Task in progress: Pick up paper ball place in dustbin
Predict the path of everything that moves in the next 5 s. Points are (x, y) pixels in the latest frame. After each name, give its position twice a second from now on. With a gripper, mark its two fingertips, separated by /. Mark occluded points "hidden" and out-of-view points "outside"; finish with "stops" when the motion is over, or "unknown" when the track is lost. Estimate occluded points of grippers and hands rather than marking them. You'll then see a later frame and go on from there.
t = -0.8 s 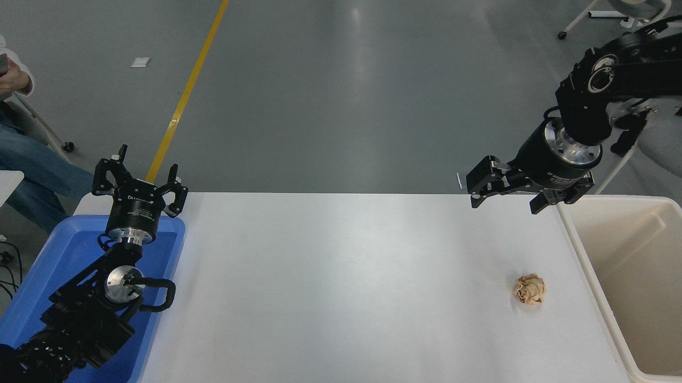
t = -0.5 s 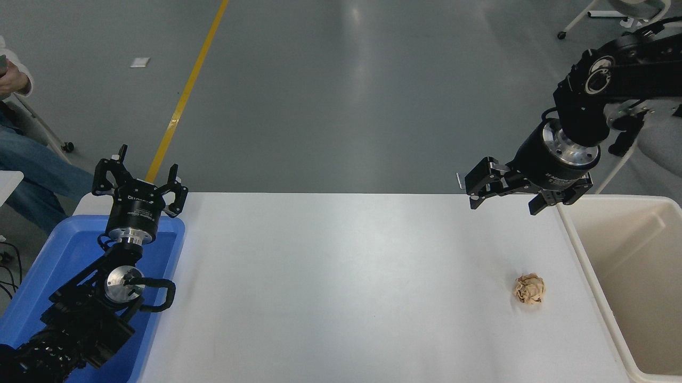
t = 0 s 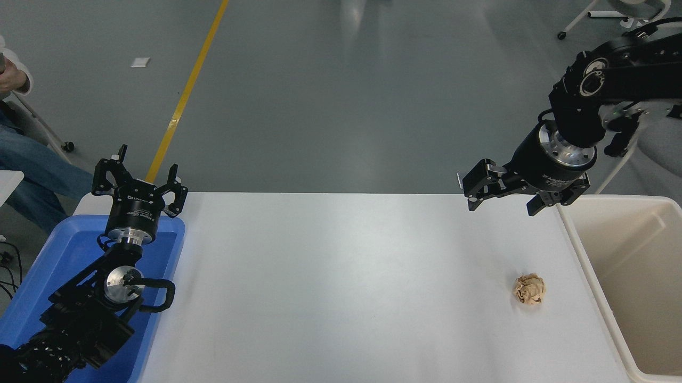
crumpled brown paper ball: (530, 289) (530, 289) (530, 289) (530, 289) (530, 289) (530, 289) (530, 289) (530, 290) (531, 266) (527, 221) (523, 165)
robot's right gripper: (475, 205)/(529, 211) (469, 204)/(523, 207) (469, 195)/(522, 200) (482, 204)/(534, 213) (520, 210)/(569, 219) (525, 240)/(569, 254) (524, 263)/(566, 280) (538, 290)/(539, 291) (540, 282)/(540, 282) (524, 223)/(524, 223) (516, 156)/(516, 156)

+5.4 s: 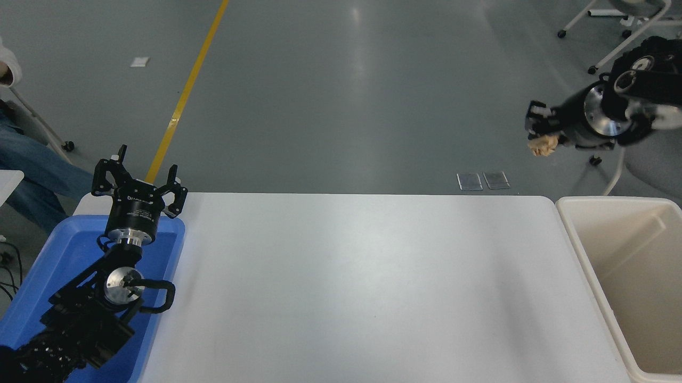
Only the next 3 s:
crumpled brown paper ball: (543, 141) (620, 169) (661, 203) hidden hidden hidden hidden
robot's right gripper: (540, 139)/(540, 139) (637, 151)/(637, 151) (676, 240)/(676, 240) (669, 269)/(679, 313) (646, 282)/(657, 326) (609, 209)/(628, 249) (518, 159)/(558, 186)

